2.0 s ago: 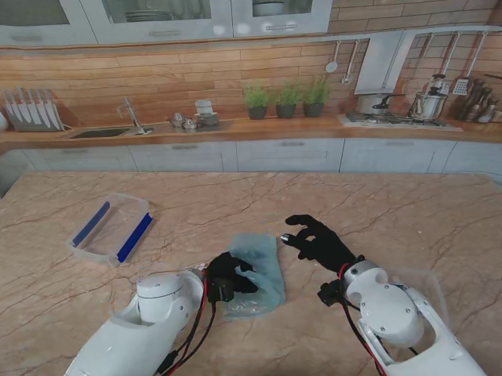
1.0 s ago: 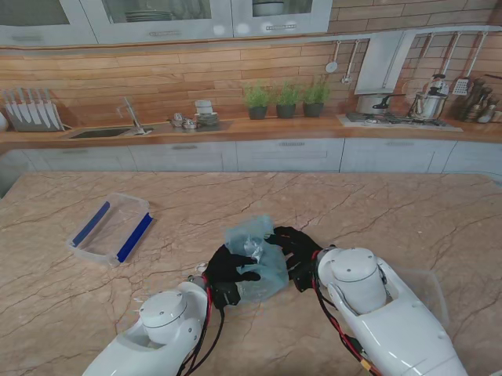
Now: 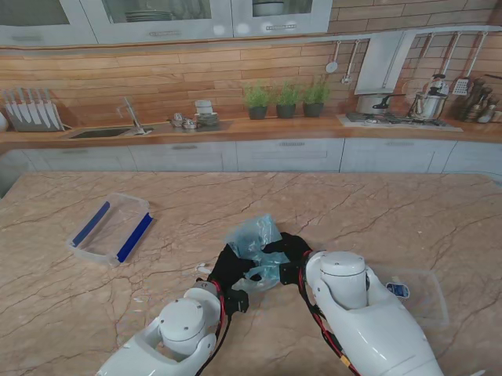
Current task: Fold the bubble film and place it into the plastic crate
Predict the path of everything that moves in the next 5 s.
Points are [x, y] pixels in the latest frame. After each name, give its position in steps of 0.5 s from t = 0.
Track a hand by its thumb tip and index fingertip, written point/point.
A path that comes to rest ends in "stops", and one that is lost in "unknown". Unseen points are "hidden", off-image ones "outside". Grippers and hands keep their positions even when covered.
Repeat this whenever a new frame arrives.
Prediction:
blue bubble film: [255, 252] [263, 244] [268, 234] [267, 245] [272, 246] [278, 245] [282, 247] [282, 248] [288, 247] [304, 244] [318, 244]
clear plastic crate with blue latches: [111, 229] [111, 229] [111, 229] [111, 229] [111, 229] [111, 229] [111, 229] [111, 229] [110, 225] [127, 220] [209, 220]
left hand: [260, 278]/[255, 263] [264, 253]/[239, 234] [244, 233]/[234, 212] [238, 237]/[231, 208] [200, 230]/[196, 200] [169, 226]/[163, 198] [150, 226]/[140, 200] [145, 233]/[135, 208] [140, 236]/[134, 214] [150, 235]/[150, 215] [223, 237]/[227, 221]
right hand: [263, 251]/[277, 235] [270, 242]/[285, 222] [278, 231]/[290, 207] [274, 236]/[276, 212] [279, 234]/[275, 211] [285, 233]/[281, 211] [290, 235]/[285, 213] [290, 236]/[286, 214] [297, 236]/[293, 214] [314, 236]/[311, 214] [327, 237]/[324, 215]

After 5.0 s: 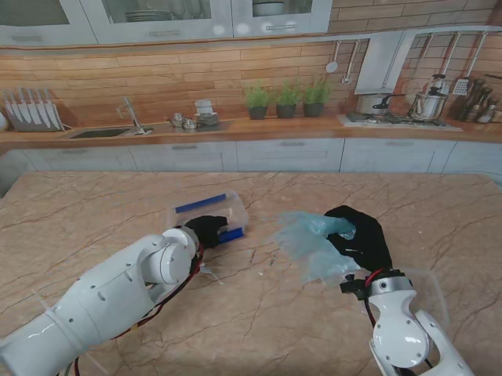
blue bubble film: [318, 244] [325, 244] [323, 244] [321, 244] [318, 245] [297, 237] [271, 214] [255, 211] [250, 218] [249, 224] [249, 227]
clear plastic crate with blue latches: [209, 220] [247, 233] stops
left hand: [223, 237]/[227, 221] [258, 251]/[266, 237] [254, 249]/[264, 235] [253, 250]/[261, 234] [259, 249]/[259, 229] [233, 226]/[227, 206] [209, 212]/[201, 198] [208, 209]/[199, 197] [220, 210]/[213, 199] [223, 212]/[218, 201] [230, 212]/[226, 202]
right hand: [327, 237]/[324, 215] [335, 239]/[332, 218] [333, 239]/[331, 218] [331, 239]/[329, 217] [328, 238]/[325, 216] [307, 226]/[301, 206] [275, 200]/[265, 183] [257, 196]/[245, 183] [251, 205]/[238, 193] [247, 215]/[234, 202] [247, 221]/[234, 208]

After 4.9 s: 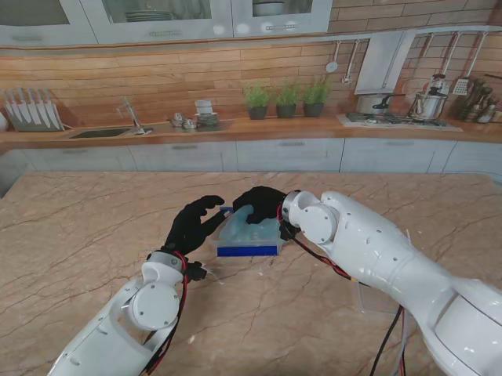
left hand: [228, 212]/[224, 202] [235, 211]/[236, 202] [246, 213]/[247, 204] [253, 215]/[249, 206] [253, 215]/[248, 206] [253, 215]/[249, 208] [253, 215]/[249, 209] [251, 211]/[246, 202] [244, 215]/[239, 200] [237, 219]/[237, 204] [236, 219]/[240, 206]
right hand: [247, 220]/[234, 208] [246, 225]/[236, 210] [244, 229]/[237, 212] [244, 229]/[237, 212] [246, 227]/[239, 209] [252, 220]/[243, 203] [256, 217]/[247, 204] [251, 217]/[242, 203] [247, 219]/[239, 206] [246, 219]/[239, 208] [247, 211]/[241, 196]

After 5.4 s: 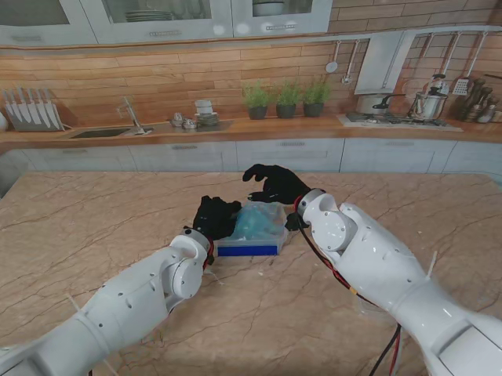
left hand: [236, 218]/[241, 205] [237, 217]/[241, 205] [239, 217]/[242, 205] [238, 217]/[242, 206] [239, 222]/[242, 208] [242, 214]/[241, 201] [250, 213]/[248, 204] [254, 224]/[251, 216] [256, 230]/[253, 224] [257, 229]/[253, 226] [258, 226]/[254, 225]
right hand: [249, 197]/[243, 179] [253, 220]/[245, 197] [259, 250]/[246, 219] [258, 231]/[246, 216] [257, 224]/[249, 219] [258, 228]/[250, 221] [259, 230]/[252, 223] [261, 231]/[253, 223] [258, 230]/[253, 220] [262, 224]/[257, 215] [265, 220]/[260, 213]

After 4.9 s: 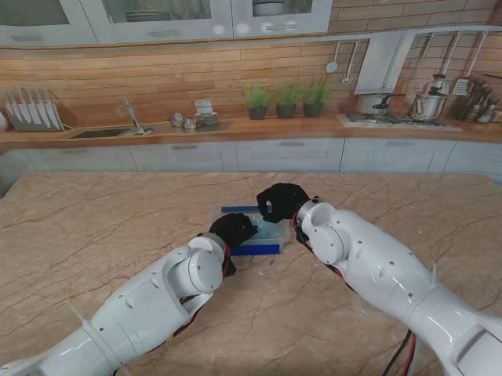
clear plastic lid with blue label: [400, 294] [400, 294] [400, 294] [400, 294] [400, 294] [400, 294] [400, 294] [400, 294] [400, 294] [395, 292] [359, 286]
left hand: [258, 228]/[254, 227] [259, 221]/[253, 218] [254, 210]/[248, 206] [249, 207]/[243, 204] [243, 210]/[238, 207] [235, 212]/[230, 209] [228, 222]/[224, 219] [226, 239]/[218, 235] [225, 256]/[212, 252] [222, 260]/[208, 257] [234, 270]/[218, 265]
right hand: [265, 219]/[260, 211] [266, 226]/[260, 217] [264, 221]/[260, 213] [264, 220]/[260, 211] [265, 223]/[264, 215] [267, 224]/[269, 214] [290, 225]/[293, 210] [349, 248]/[360, 236] [425, 285]/[450, 280] [414, 286]/[437, 280] [379, 280]/[395, 270]

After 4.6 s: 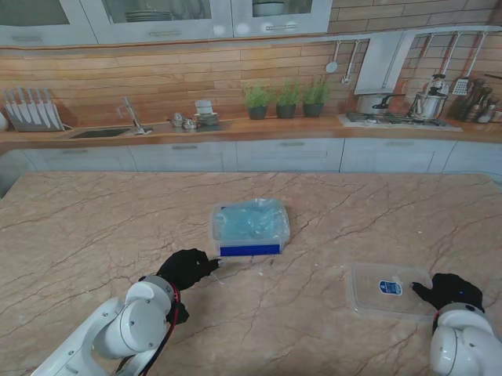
clear plastic lid with blue label: [394, 291] [354, 285] [323, 292] [295, 298] [271, 299] [260, 295] [256, 293] stops
left hand: [221, 261]/[207, 258] [236, 272]/[220, 266] [242, 279]/[225, 273] [242, 282]/[224, 281] [239, 280]/[222, 284] [234, 274]/[217, 280] [231, 270]/[215, 278] stops
right hand: [411, 285]/[434, 280] [373, 279]/[388, 269] [347, 287]/[360, 274] [321, 294]/[334, 280] [296, 291]/[311, 279] [282, 282]/[300, 271] [277, 277]/[297, 269] [279, 274]/[300, 272] [278, 271]/[301, 274] [275, 267]/[299, 274] [276, 266]/[299, 275]

